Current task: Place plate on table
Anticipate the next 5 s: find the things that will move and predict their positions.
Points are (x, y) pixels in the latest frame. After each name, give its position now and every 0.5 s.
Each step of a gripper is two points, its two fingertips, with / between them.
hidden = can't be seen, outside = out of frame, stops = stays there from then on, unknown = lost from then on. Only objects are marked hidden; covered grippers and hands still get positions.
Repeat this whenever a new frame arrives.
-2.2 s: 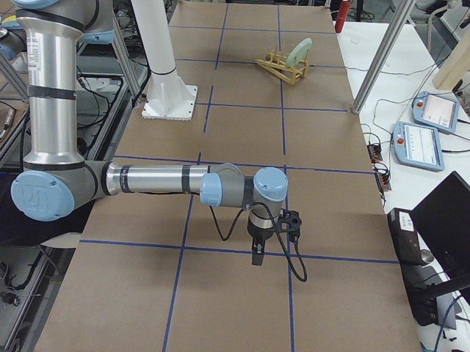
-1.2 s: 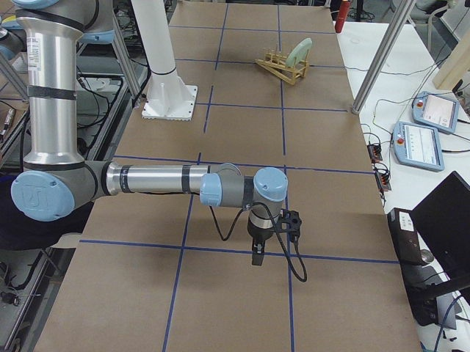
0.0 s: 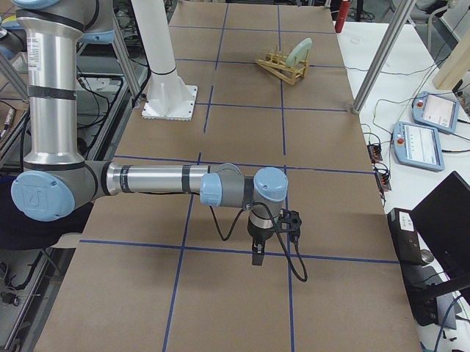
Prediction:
pale green plate: (299, 53) (299, 53) (299, 53) (299, 52) (299, 49) (300, 47) (300, 39) (300, 27) (294, 22) (281, 34) (268, 52)
robot's left gripper: (300, 10)/(306, 5) (297, 35)/(306, 28) (295, 45)/(303, 39) (297, 50)/(302, 46) (300, 49)/(301, 48) (302, 43)/(302, 42) (301, 33)/(302, 33) (303, 17)/(303, 16) (299, 12)/(299, 12) (278, 35)/(279, 35) (258, 63)/(258, 63)

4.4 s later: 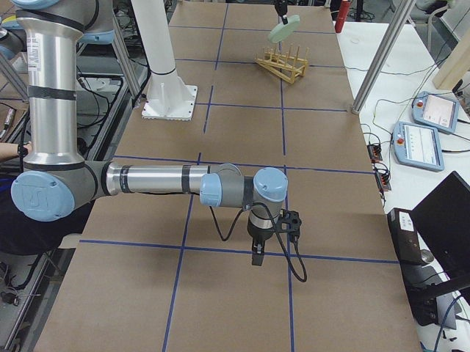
pale green plate: (284, 29) (271, 47) (259, 65) (251, 78) (248, 82) stops
robot's left gripper: (285, 27)/(286, 27) (262, 58)/(262, 58) (251, 76)/(251, 77) (243, 85)/(243, 85) (246, 79)/(241, 89) (265, 52)/(262, 62) (284, 12)/(282, 21) outside outside outside/(257, 0) outside/(258, 0)

